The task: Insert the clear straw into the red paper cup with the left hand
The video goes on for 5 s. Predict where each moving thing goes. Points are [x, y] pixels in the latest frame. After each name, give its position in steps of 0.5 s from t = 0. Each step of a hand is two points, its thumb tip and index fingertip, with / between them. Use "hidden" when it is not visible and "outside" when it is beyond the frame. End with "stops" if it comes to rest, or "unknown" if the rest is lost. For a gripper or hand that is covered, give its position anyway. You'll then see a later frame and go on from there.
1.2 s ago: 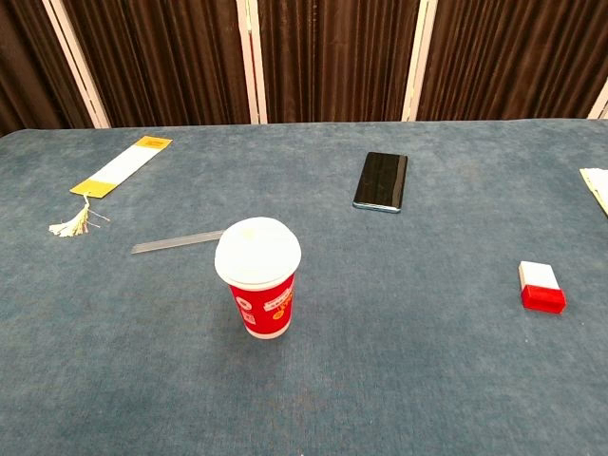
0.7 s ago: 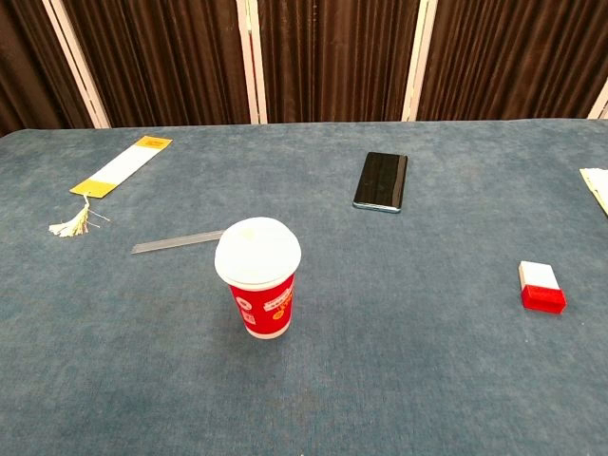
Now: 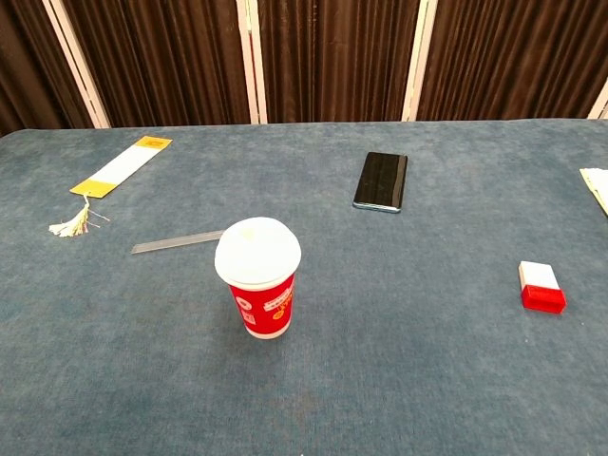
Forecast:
clear plastic straw: [198, 238] [198, 238] [198, 238] [198, 238] [198, 238] [198, 238] [198, 239] [196, 235] [201, 176] [210, 84] [246, 73]
left robot hand: outside outside [99, 206]/[105, 176] [162, 222]/[165, 197] [188, 232]/[190, 213] [201, 239]/[203, 225] [206, 244]/[207, 232] [204, 241]/[205, 230] [204, 183]/[207, 173] [208, 92]/[211, 82] [253, 66]/[262, 56]

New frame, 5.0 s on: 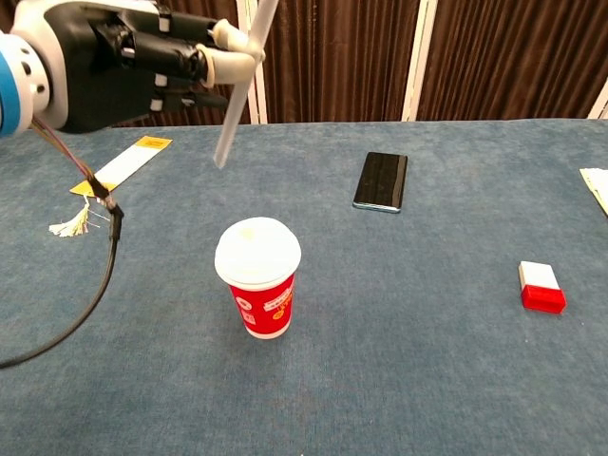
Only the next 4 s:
clear plastic straw: [246, 73] [251, 100] [255, 116] [265, 129] [267, 134] [265, 151] [257, 192] [246, 239] [246, 239]
left robot hand: [253, 66]/[262, 56] [253, 109]/[260, 98] [254, 135]/[263, 124] [264, 148]/[274, 136] [266, 152]/[275, 139] [264, 166]/[274, 154] [254, 167]/[266, 145] [240, 163]/[256, 128] [48, 168]/[73, 80]

